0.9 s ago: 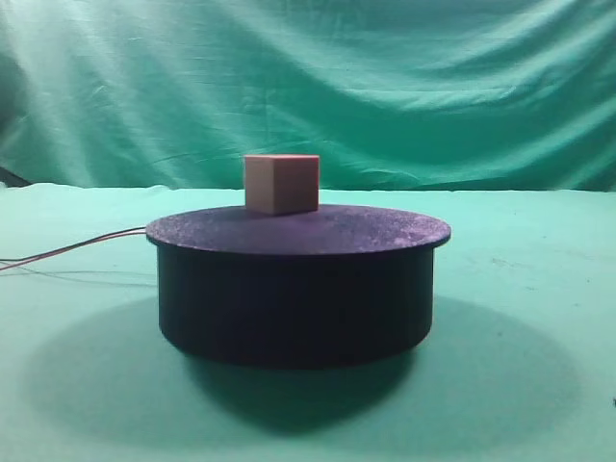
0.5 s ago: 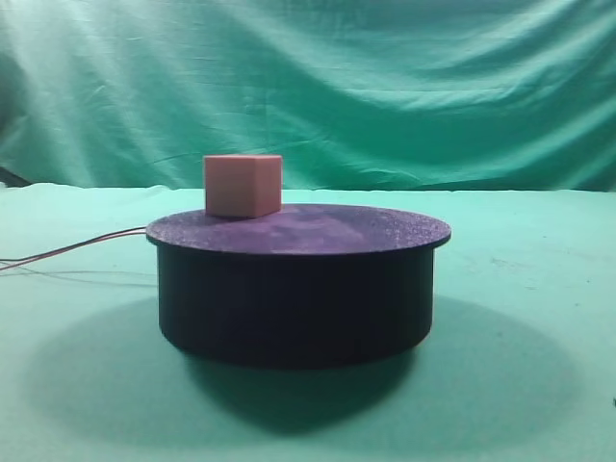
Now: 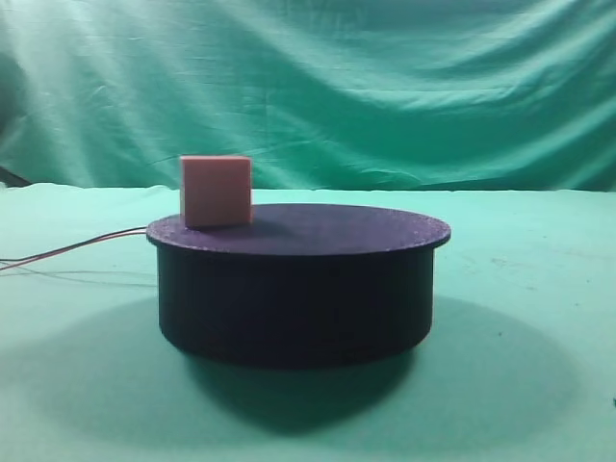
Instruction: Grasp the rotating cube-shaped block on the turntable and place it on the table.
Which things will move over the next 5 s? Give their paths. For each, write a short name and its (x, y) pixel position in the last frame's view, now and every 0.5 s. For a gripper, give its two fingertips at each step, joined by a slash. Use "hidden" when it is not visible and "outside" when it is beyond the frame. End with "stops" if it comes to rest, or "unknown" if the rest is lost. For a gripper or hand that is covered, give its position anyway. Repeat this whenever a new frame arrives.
pinkish-red cube block: (216, 191) (221, 197) (279, 201) (340, 200) (383, 195) (383, 189) (452, 79) (508, 138) (558, 233) (594, 302) (594, 302)
black robot gripper: outside outside outside outside (364, 73)/(450, 108) (356, 161)/(422, 164) (424, 75)/(484, 70) outside outside outside outside

